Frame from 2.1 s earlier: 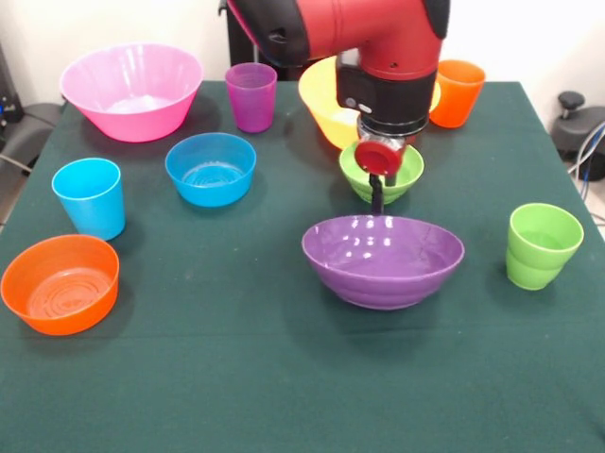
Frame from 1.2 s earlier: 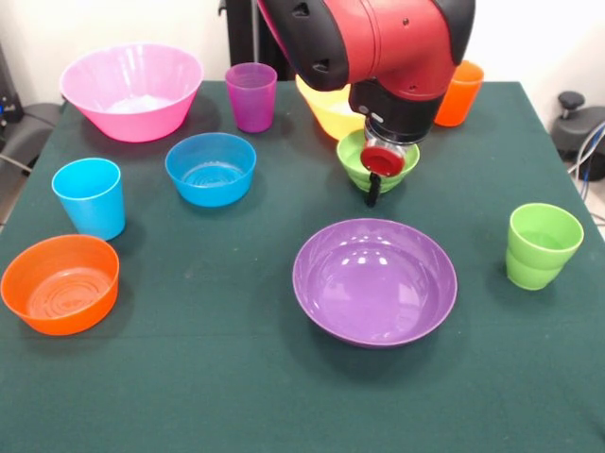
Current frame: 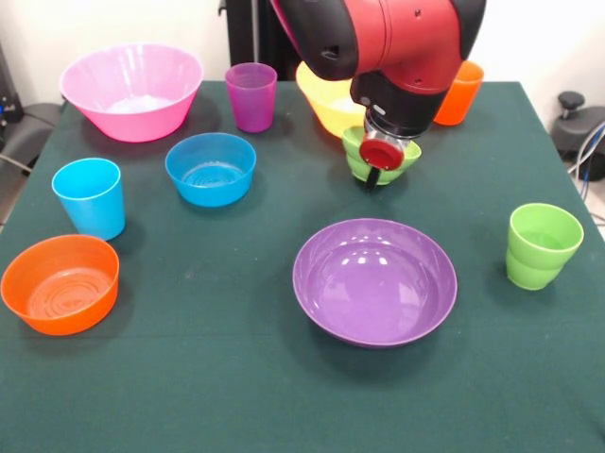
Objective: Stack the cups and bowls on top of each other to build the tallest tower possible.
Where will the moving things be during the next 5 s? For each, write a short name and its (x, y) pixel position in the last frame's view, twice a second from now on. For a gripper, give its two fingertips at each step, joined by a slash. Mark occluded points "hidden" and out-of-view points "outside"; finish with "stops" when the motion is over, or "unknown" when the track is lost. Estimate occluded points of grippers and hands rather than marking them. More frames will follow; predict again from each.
small green bowl: (381, 155) (377, 159) (378, 174) (386, 161) (419, 134) (450, 115) (449, 109) (457, 126) (455, 146) (455, 149) (455, 143)
gripper: (376, 177)/(375, 180) (375, 181)/(373, 184) (365, 191)/(364, 191) (366, 180)/(366, 180) (404, 149)/(404, 149) (435, 129)/(434, 129) (434, 125)/(433, 125) (443, 144)/(443, 144) (441, 160)/(441, 160) (438, 165)/(438, 165) (440, 157)/(440, 157)

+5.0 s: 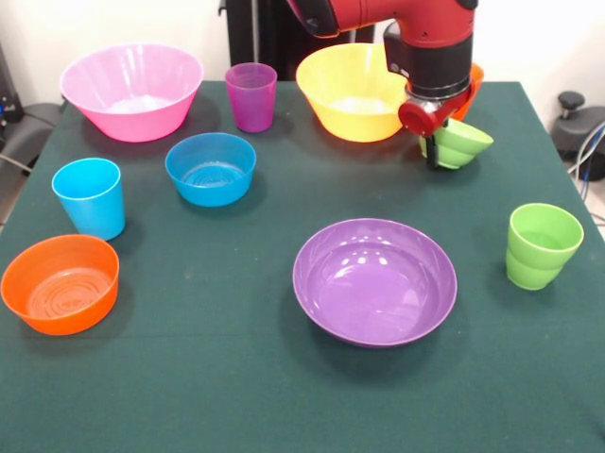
small green bowl: (455, 143) (472, 126) (487, 119) (488, 128) (488, 132) stops
gripper: (440, 157)/(440, 157) (453, 139)/(452, 139) (472, 130)/(472, 130) (478, 126)/(469, 132) (483, 122)/(464, 136) (481, 119)/(462, 133) (463, 94)/(443, 107) (439, 87)/(416, 97) (408, 104)/(382, 114) (388, 130)/(359, 140) (365, 167)/(334, 176)

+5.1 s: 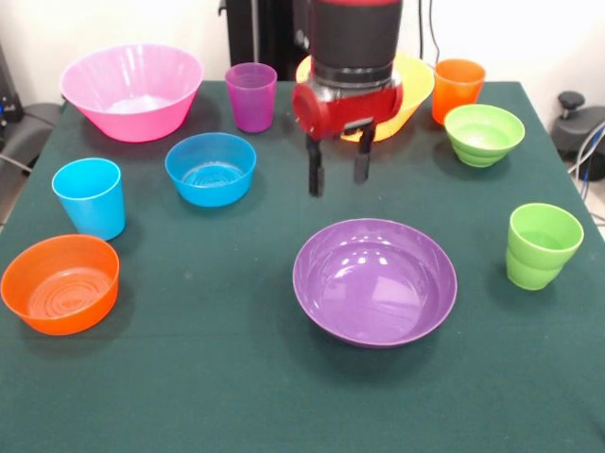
wide purple bowl: (374, 282) (374, 282) (371, 279) (374, 268) (376, 258) (387, 248) stops
gripper: (362, 175)/(331, 185) (334, 217)/(302, 227) (325, 228)/(295, 238) (308, 235)/(277, 245) (304, 241)/(273, 251) (304, 252)/(271, 262) (328, 244)/(295, 255) (356, 226)/(324, 238) (395, 223)/(368, 236) (378, 222)/(352, 233) (348, 220)/(318, 230)

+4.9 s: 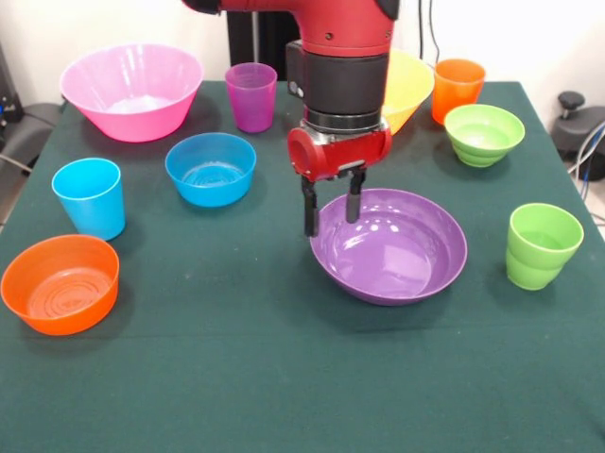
wide purple bowl: (389, 246) (389, 246) (389, 246) (389, 246) (377, 225) (362, 213) (362, 213) (364, 213) (365, 214) (365, 215) (363, 222)
gripper: (352, 220)/(323, 230) (337, 225)/(308, 234) (337, 236)/(308, 246) (337, 243)/(309, 253) (332, 251)/(306, 261) (331, 258)/(304, 268) (331, 258)/(304, 268) (331, 258)/(304, 268) (324, 258)/(305, 265) (322, 258)/(304, 264) (300, 228)/(297, 229)

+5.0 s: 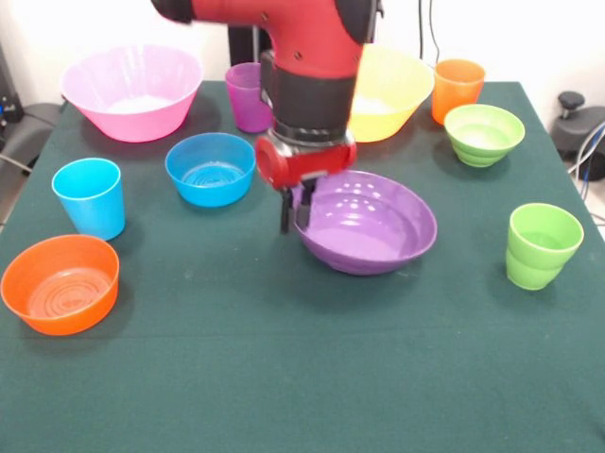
wide purple bowl: (363, 222) (322, 210) (324, 210) (314, 213) (290, 218) (272, 226) (262, 232) (247, 239) (231, 246) (222, 248) (204, 253)
gripper: (300, 228)/(297, 229) (261, 197)/(261, 197) (262, 203)/(262, 203) (255, 206)/(255, 206) (227, 208)/(227, 208) (212, 217)/(212, 217) (206, 225)/(206, 225) (190, 236)/(190, 236) (164, 248)/(164, 248) (155, 254)/(155, 254) (135, 257)/(135, 257)

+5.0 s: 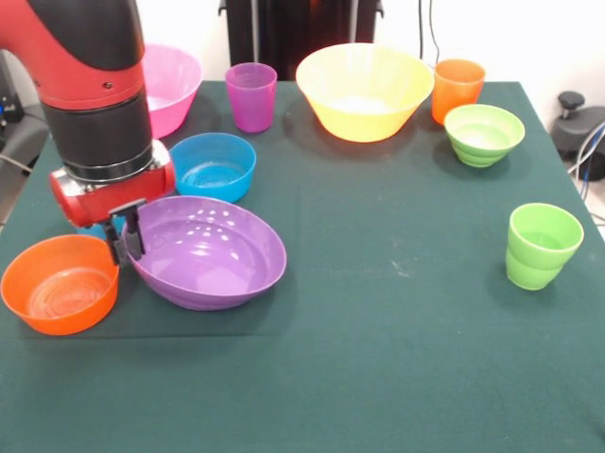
wide purple bowl: (204, 253) (167, 260) (165, 271) stops
orange bowl: (60, 284) (48, 287) (31, 289) (26, 290) stops
gripper: (135, 257)/(135, 257) (97, 259)/(97, 259) (112, 251)/(75, 270) (111, 249)/(73, 269) (101, 216)/(61, 234) (128, 136)/(88, 153) (197, 117)/(165, 137) (274, 101)/(251, 123) (339, 66)/(323, 88) (394, 79)/(386, 99) (381, 99)/(374, 120)

